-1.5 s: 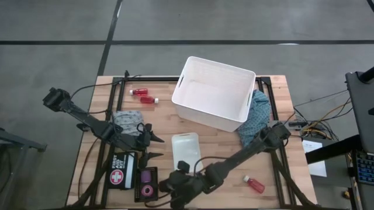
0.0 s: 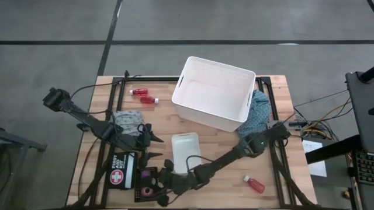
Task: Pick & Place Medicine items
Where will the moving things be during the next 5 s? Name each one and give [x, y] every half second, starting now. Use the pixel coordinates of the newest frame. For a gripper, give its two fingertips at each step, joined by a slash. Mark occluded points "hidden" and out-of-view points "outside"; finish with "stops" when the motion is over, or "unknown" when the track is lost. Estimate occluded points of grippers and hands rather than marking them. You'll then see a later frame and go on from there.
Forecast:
robot's right gripper: [147, 185]/[149, 177] [144, 182]/[147, 174] [145, 180]/[148, 173] [144, 181]/[149, 173] [144, 180]/[149, 172] [144, 183]/[149, 173] [142, 184]/[149, 171] [142, 186]/[149, 172] [143, 187]/[150, 172] [158, 190]/[164, 174] [197, 177]/[207, 164]

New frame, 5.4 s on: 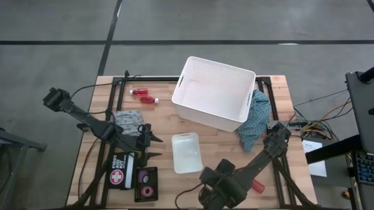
robot's right gripper: [206, 186]/[215, 172] [210, 187]/[218, 173] [210, 180]/[217, 165] [216, 164]/[224, 151] [217, 164]/[227, 152] [230, 156]/[239, 144] [236, 160]/[245, 148] [237, 170]/[246, 159] [238, 173]/[248, 163] [240, 173]/[251, 164] [242, 178]/[254, 171]

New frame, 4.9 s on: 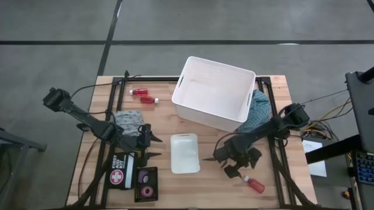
small white tray: [185, 153] [184, 153] [182, 153] [176, 152] stops
robot's right gripper: [241, 178]/[252, 170] [239, 180]/[250, 173] [238, 185]/[249, 177] [239, 185]/[249, 176] [241, 185]/[251, 174] [242, 185]/[251, 174] [243, 185]/[251, 174] [245, 183]/[251, 176] stops

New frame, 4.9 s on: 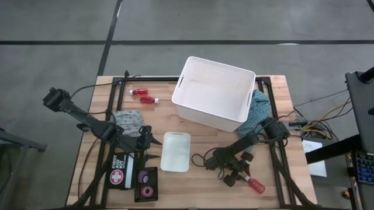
red bottle with white cap: [255, 185] [248, 178] hidden hidden hidden [187, 146] hidden hidden hidden hidden hidden
robot's right gripper: [246, 181]/[249, 178] [241, 175]/[244, 171] [226, 160]/[229, 157] [211, 156]/[213, 152] [198, 146]/[200, 141] [188, 145]/[191, 141] [181, 142]/[184, 137] [179, 142]/[182, 138] stops

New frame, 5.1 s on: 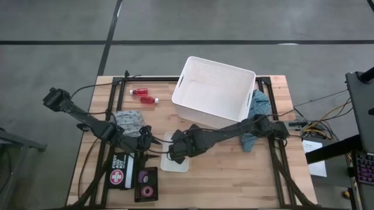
robot's right gripper: [179, 144]/[183, 138] [180, 142]/[185, 136] [180, 141]/[185, 134] [175, 149]/[177, 141] [176, 152]/[177, 142] [208, 158]/[207, 148] [233, 156]/[229, 146] [241, 157]/[237, 149] [254, 171]/[247, 164] stops

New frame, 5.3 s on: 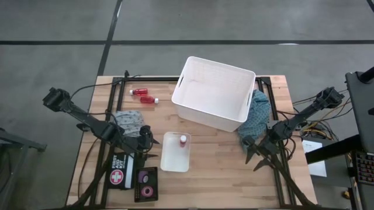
robot's left gripper: [160, 144]/[158, 156] [161, 133]/[161, 145] [160, 115]/[164, 126] [154, 99]/[160, 108] [154, 91]/[158, 100] [156, 91]/[159, 100] [157, 93]/[159, 102] [157, 93]/[158, 103] [157, 95]/[158, 104] [156, 97]/[157, 104] [156, 98]/[157, 103]

